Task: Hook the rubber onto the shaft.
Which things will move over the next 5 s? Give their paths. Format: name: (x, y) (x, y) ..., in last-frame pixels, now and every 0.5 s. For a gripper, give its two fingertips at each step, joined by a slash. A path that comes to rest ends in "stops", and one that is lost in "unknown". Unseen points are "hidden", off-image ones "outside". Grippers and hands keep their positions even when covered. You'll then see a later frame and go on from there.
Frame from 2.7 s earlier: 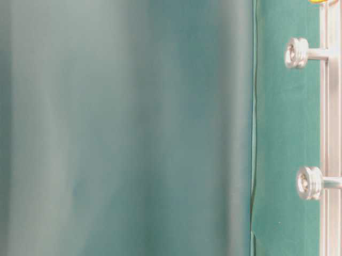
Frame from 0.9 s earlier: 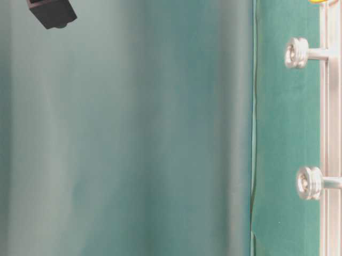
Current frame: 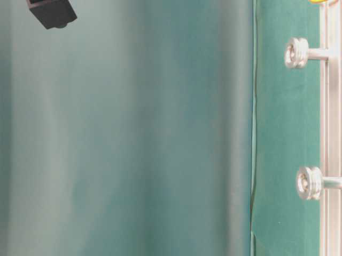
orange rubber belt: (318, 1) (318, 1) (318, 1) (318, 1) (318, 1) (318, 1) (318, 1) (318, 1) (320, 1) (306, 3) (267, 5)

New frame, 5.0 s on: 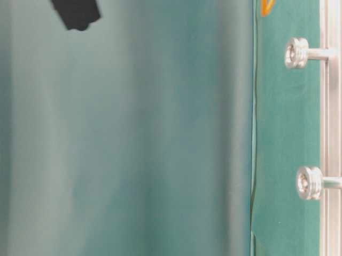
orange rubber belt: (267, 5) (254, 8) (241, 11) (235, 22) (237, 39) (240, 46) (248, 46) (258, 47) (268, 48) (276, 48) (283, 49)
black robot gripper: outside outside outside (229, 2)/(230, 0) (233, 19)/(234, 14) (239, 30)/(241, 23) (249, 31)/(250, 24) (259, 32)/(261, 25) (270, 33)/(272, 25) (281, 30)/(282, 23) (291, 26)/(293, 18)

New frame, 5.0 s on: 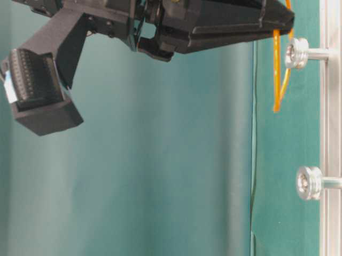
orange rubber belt: (283, 49) (285, 45) (288, 40) (288, 38) (287, 37) (286, 36) (282, 57) (278, 82) (280, 93) (282, 108) (287, 113)
black robot gripper: (291, 26)/(293, 18) (298, 20)/(300, 13) (305, 14)/(306, 7) (309, 17)/(310, 11) (302, 39)/(304, 32) (297, 46)/(300, 38) (286, 85)/(290, 77) (272, 140)/(276, 131) (273, 163)/(276, 155) (280, 187)/(283, 179) (290, 196)/(293, 189)

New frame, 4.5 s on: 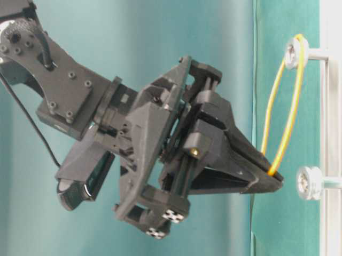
orange rubber belt: (282, 108) (287, 112) (292, 117) (296, 120) (300, 122) (302, 123) (304, 123) (308, 122) stops
black robot gripper: (279, 186)/(283, 179) (290, 195)/(293, 188) (300, 205)/(303, 198) (308, 212)/(311, 205) (316, 217)/(318, 210) (319, 219)/(321, 212) (325, 218)/(327, 211) (334, 209)/(336, 202) (333, 187)/(335, 180) (335, 173)/(337, 166) (338, 165)/(339, 159)

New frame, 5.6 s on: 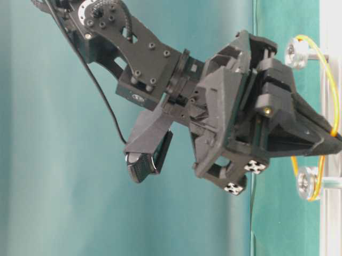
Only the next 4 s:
orange rubber belt: (312, 118) (311, 118) (306, 118) stops
black robot gripper: (341, 147)/(341, 140) (341, 146)/(341, 139) (341, 160)/(338, 125) (328, 168)/(325, 119) (255, 166)/(265, 118) (186, 139)/(204, 97) (187, 134)/(199, 99) (194, 122)/(189, 107) (190, 117)/(188, 111)

